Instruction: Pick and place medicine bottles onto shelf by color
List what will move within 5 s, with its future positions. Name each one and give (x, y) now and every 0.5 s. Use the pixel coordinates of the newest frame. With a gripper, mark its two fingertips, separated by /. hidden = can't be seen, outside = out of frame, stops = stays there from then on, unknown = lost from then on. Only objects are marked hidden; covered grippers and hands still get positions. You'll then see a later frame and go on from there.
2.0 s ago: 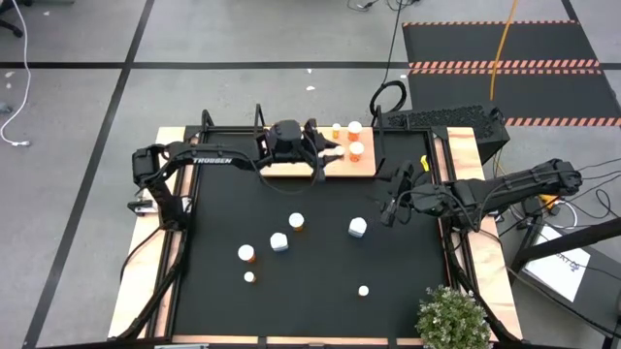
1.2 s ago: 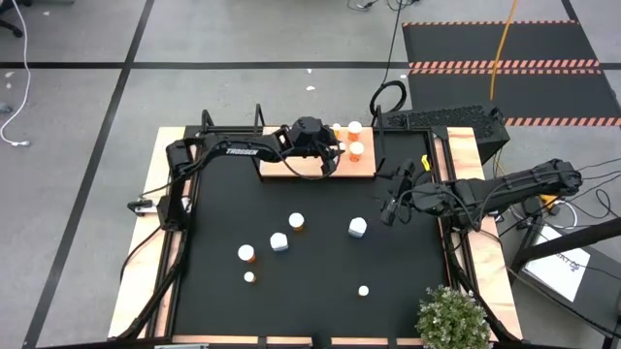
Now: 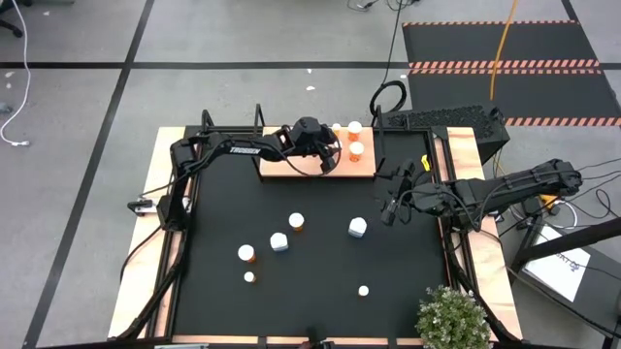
left gripper: (342, 151)/(341, 142) (341, 151)/(340, 141) (338, 150)/(336, 137) (322, 159)/(320, 146) (311, 176)/(310, 163) (313, 209)/(313, 195) (313, 220)/(314, 207) (315, 220)/(316, 207) (316, 219)/(317, 206) (317, 220)/(318, 207) (321, 225)/(322, 211)
right gripper: (368, 197)/(376, 175) (368, 197)/(376, 175) (368, 197)/(376, 175) (368, 200)/(374, 178) (365, 207)/(371, 185) (357, 221)/(363, 201) (359, 230)/(365, 210) (357, 235)/(362, 216) (351, 235)/(356, 216) (352, 235)/(355, 219) (349, 236)/(352, 221)

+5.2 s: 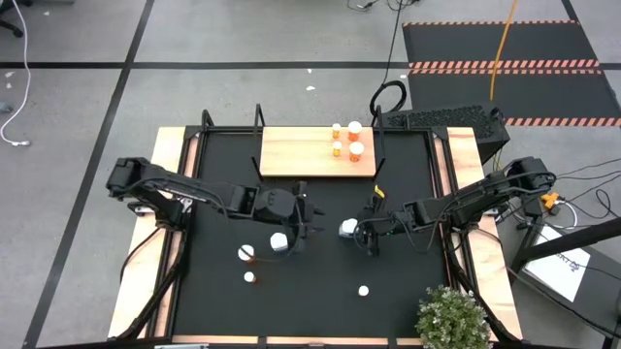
left gripper: (325, 229)/(326, 214) (335, 238)/(337, 216) (340, 238)/(342, 217) (343, 236)/(343, 218) (342, 234)/(343, 216) (344, 232)/(344, 214) (349, 234)/(349, 216) stops

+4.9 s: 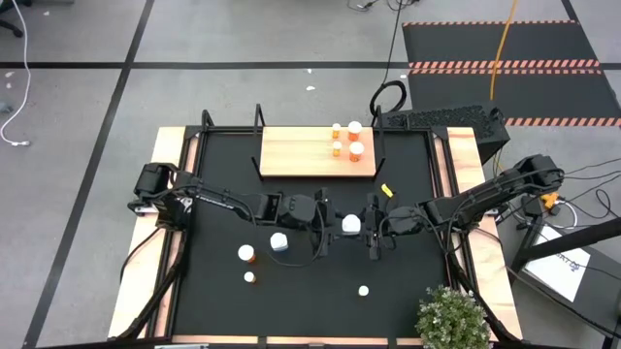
white medicine bottle: (351, 226) (351, 225) (351, 225) (351, 222) (337, 198) (322, 136) (320, 126) (319, 115) (318, 114) (322, 124) (320, 127)
left gripper: (351, 237)/(352, 217) (352, 235)/(353, 217) (352, 234)/(353, 217) (353, 230)/(354, 214) (339, 207)/(340, 190) (327, 143)/(323, 130) (324, 132)/(320, 119) (321, 121)/(318, 109) (319, 120)/(317, 107) (323, 129)/(324, 118) (321, 132)/(323, 120)
right gripper: (345, 237)/(345, 218) (345, 237)/(345, 218) (345, 238)/(345, 216) (345, 238)/(345, 212) (359, 228)/(362, 206) (366, 220)/(369, 196) (369, 209)/(373, 188) (373, 199)/(378, 180) stops

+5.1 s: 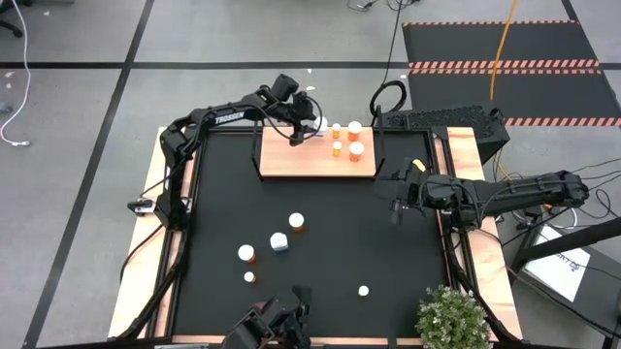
left gripper: (320, 132)/(322, 120) (320, 134)/(322, 122) (320, 135)/(322, 121) (319, 135)/(321, 118) (317, 133)/(320, 116) (311, 129)/(311, 112) (304, 163)/(304, 146) (297, 203)/(297, 185) (286, 227)/(290, 208) (276, 250)/(283, 231) (275, 255)/(283, 235)

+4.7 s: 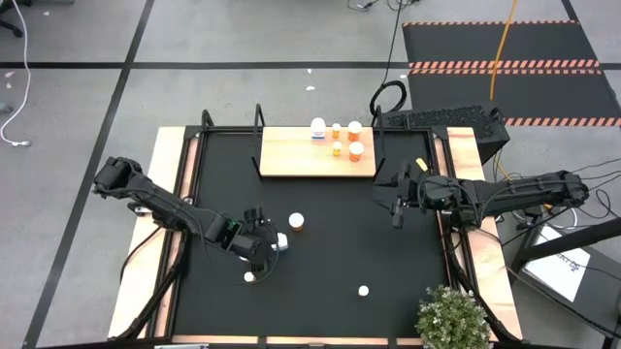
white medicine bottle: (278, 242) (278, 242) (279, 242) (280, 243) (280, 243) (287, 218) (293, 192) (298, 163) (310, 141) (319, 145) (318, 142)
left gripper: (274, 255)/(281, 236) (276, 254)/(284, 235) (278, 254)/(285, 235) (279, 253)/(285, 236) (279, 252)/(285, 238) (286, 227)/(290, 212) (292, 203)/(295, 187) (298, 173)/(299, 157) (314, 148)/(314, 135) (322, 151)/(324, 138) (322, 147)/(324, 135)

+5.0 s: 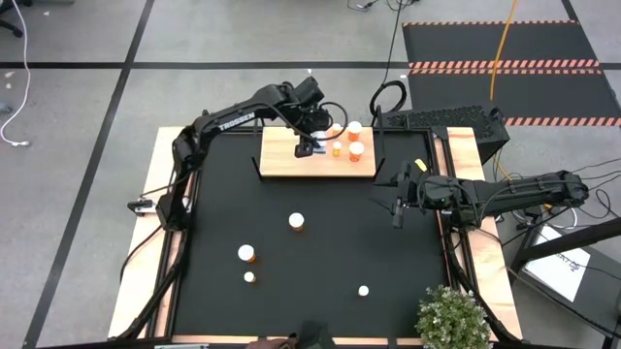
left gripper: (322, 147)/(324, 135) (324, 150)/(326, 138) (324, 151)/(327, 138) (323, 151)/(326, 138) (323, 150)/(326, 138) (323, 153)/(327, 135) (319, 148)/(323, 130) (309, 186)/(312, 167) (299, 224)/(302, 204) (296, 231)/(300, 210) (296, 232)/(300, 211)
right gripper: (370, 199)/(373, 183) (370, 199)/(373, 183) (370, 199)/(373, 183) (372, 200)/(373, 184) (373, 201)/(374, 184) (373, 201)/(374, 184) (373, 201)/(374, 184) (373, 201)/(374, 184) (373, 201)/(374, 184) (369, 200)/(372, 184) (362, 208)/(364, 193)

